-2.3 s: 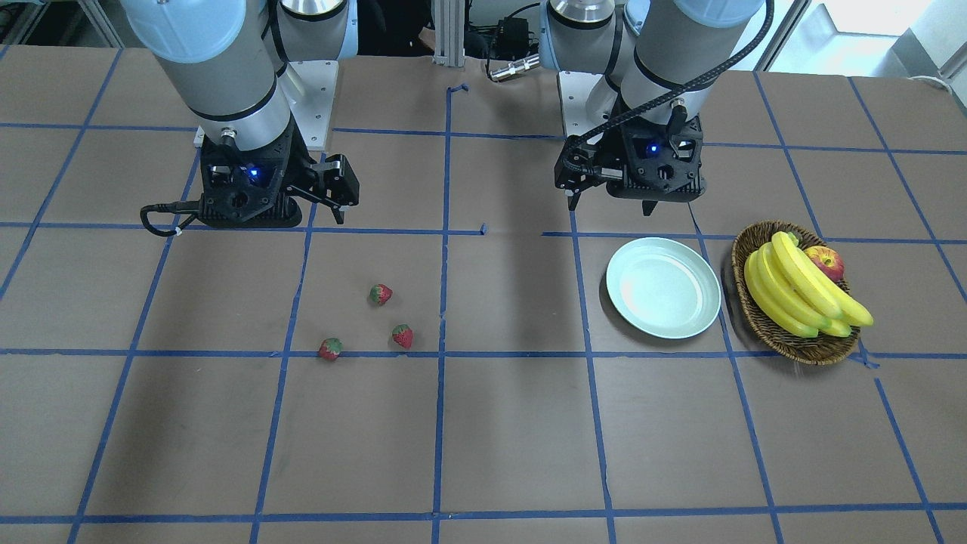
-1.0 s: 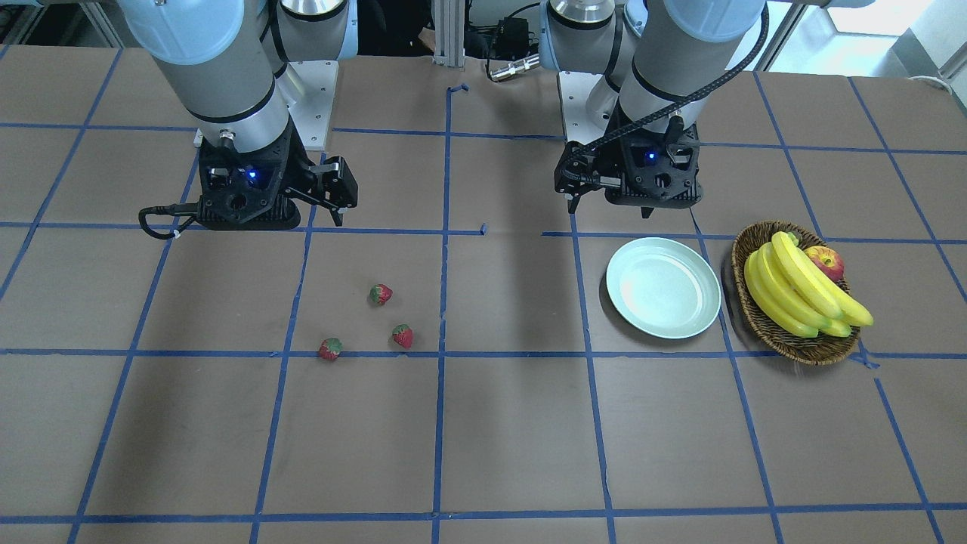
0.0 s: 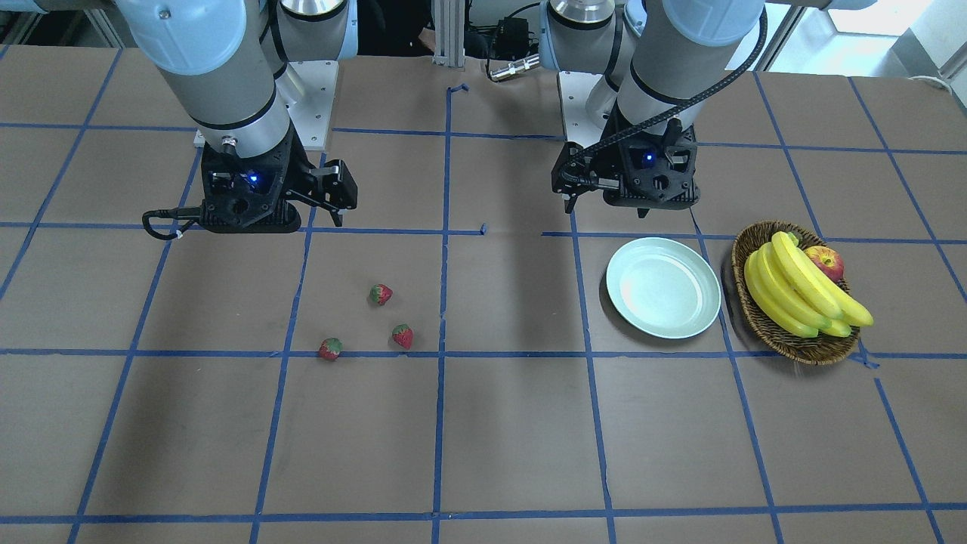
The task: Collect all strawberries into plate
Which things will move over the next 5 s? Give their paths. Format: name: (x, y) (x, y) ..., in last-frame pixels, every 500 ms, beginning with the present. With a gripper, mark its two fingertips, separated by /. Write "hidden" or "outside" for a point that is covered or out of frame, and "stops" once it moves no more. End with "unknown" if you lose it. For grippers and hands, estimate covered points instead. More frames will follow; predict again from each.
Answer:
robot's right gripper: (338, 222)/(267, 223) (339, 237)/(269, 237) (343, 289)/(278, 284) (351, 318)/(293, 305) (354, 334)/(300, 320) (355, 347)/(302, 333) (354, 354)/(306, 342) (341, 353)/(321, 348) (335, 362)/(315, 357) (380, 346)/(358, 343) (456, 319)/(435, 319)

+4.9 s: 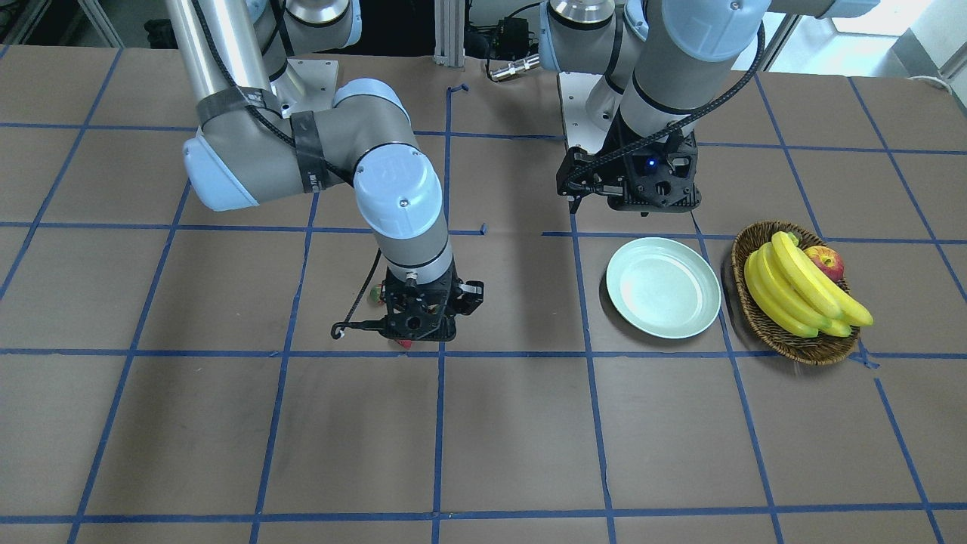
robot's right gripper: (449, 321)/(428, 320) (482, 314)/(463, 315) (485, 309)/(466, 311) (491, 301)/(459, 304) (494, 294)/(439, 300) (431, 323)/(373, 329) (422, 329)/(367, 341) (422, 332)/(371, 345) (412, 332)/(379, 341) stops

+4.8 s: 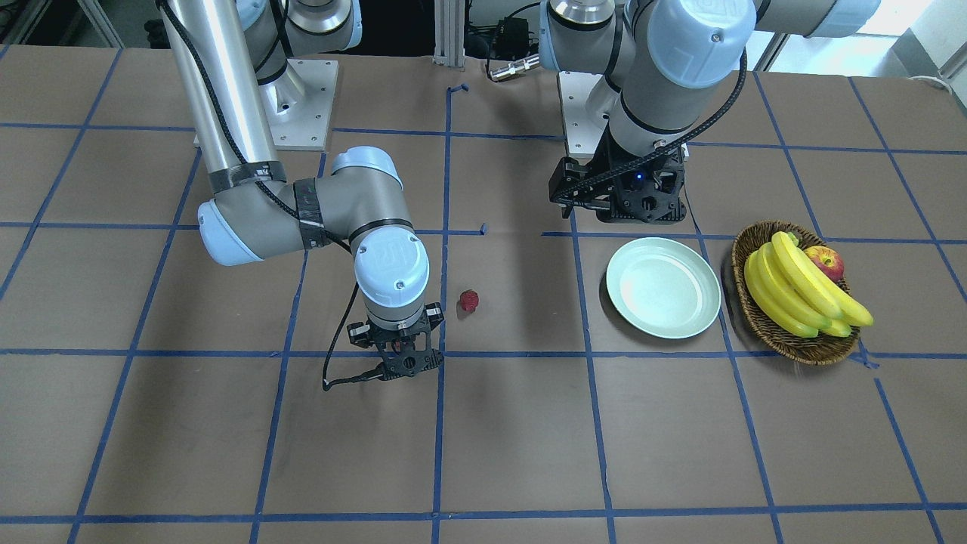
robot's left gripper: (630, 216)/(567, 214) (628, 215)/(566, 213) (635, 214)/(573, 212) (657, 208)/(593, 208) (676, 204)/(611, 206) (677, 204)/(612, 206) (676, 204)/(612, 206) (677, 205)/(613, 207) (675, 206)/(611, 208) stops
robot's right gripper: (411, 336)/(383, 343) (406, 342)/(388, 347) (411, 343)/(391, 348) (444, 324)/(424, 329) (486, 308)/(467, 313) (516, 307)/(498, 312) (520, 309)/(497, 315) (535, 295)/(487, 309) (478, 292)/(421, 302) (415, 292)/(359, 304) (404, 286)/(353, 299)

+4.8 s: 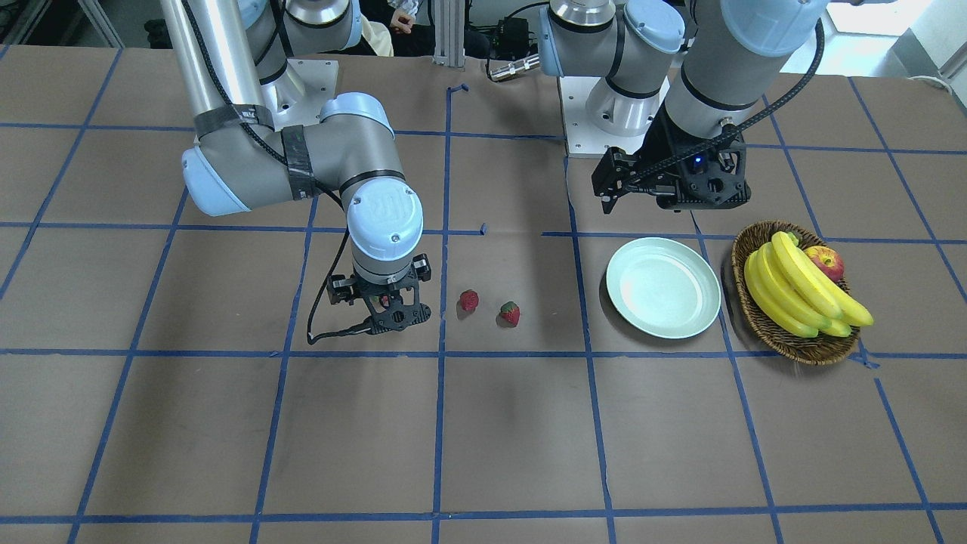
red strawberry: (381, 295) (381, 295) (381, 295) hidden hidden hidden hidden hidden hidden hidden (488, 326)
robot's right gripper: (405, 287)/(352, 300) (404, 284)/(353, 297) (399, 284)/(363, 293) (396, 286)/(367, 295) (391, 294)/(373, 300) (403, 320)/(382, 326) (445, 319)/(424, 324) (493, 312)/(473, 316) (496, 320)/(477, 325) (494, 321)/(474, 325) (500, 314)/(461, 323)

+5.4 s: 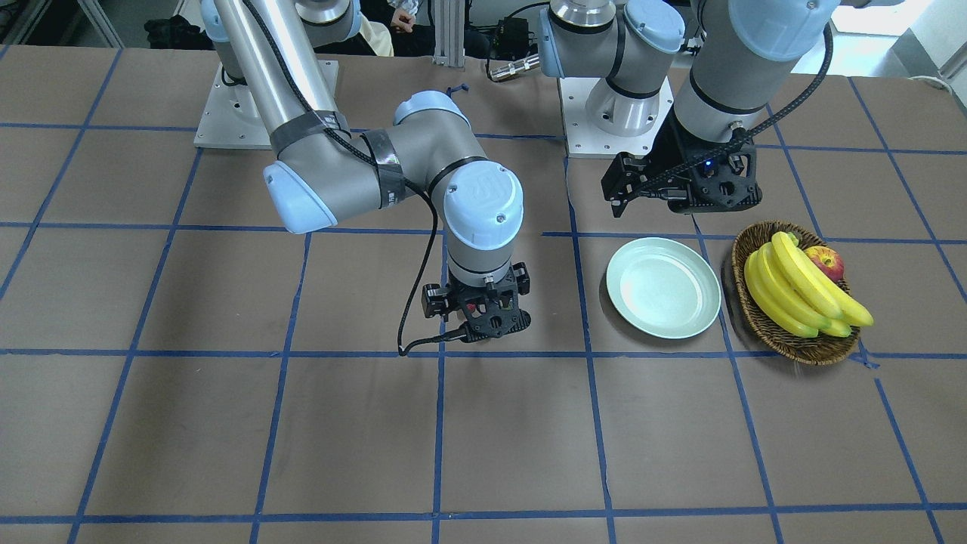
red strawberry: hidden hidden (509, 314) (509, 314) (509, 314) (509, 314) (509, 314) (510, 314) (511, 314) (538, 309) (591, 298)
robot's left gripper: (680, 210)/(617, 213) (674, 225)/(612, 231) (646, 228)/(590, 244) (607, 254)/(555, 273) (576, 283)/(529, 304) (553, 305)/(517, 320) (532, 307)/(497, 320) (529, 302)/(494, 315) (528, 302)/(495, 314) (521, 308)/(505, 313) (572, 295)/(554, 300)
robot's right gripper: (502, 304)/(447, 317) (447, 284)/(385, 291) (353, 265)/(283, 265) (320, 263)/(248, 259) (321, 256)/(249, 251) stops

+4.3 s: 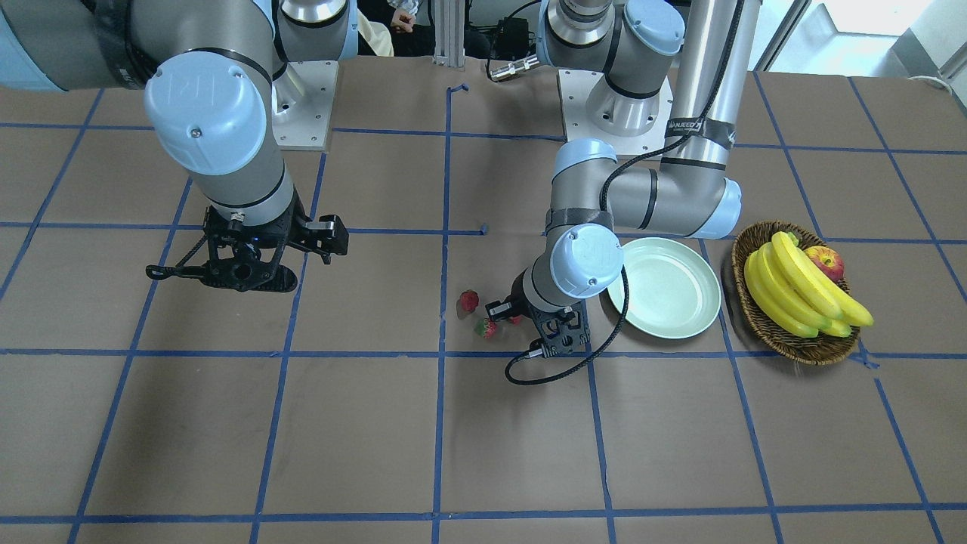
red strawberry: (512, 314) (565, 303) (618, 292) (638, 278) (651, 263) (659, 252) hidden hidden hidden (678, 275) (678, 275)
robot's left gripper: (521, 306)/(502, 313) (538, 304)/(521, 310) (617, 284)/(599, 289) (669, 274)/(651, 278) (680, 273)/(654, 277) (688, 288)/(637, 298) (638, 309)/(589, 323) (562, 325)/(517, 340) (527, 325)/(481, 339) (515, 322)/(470, 336) (504, 325)/(473, 335)

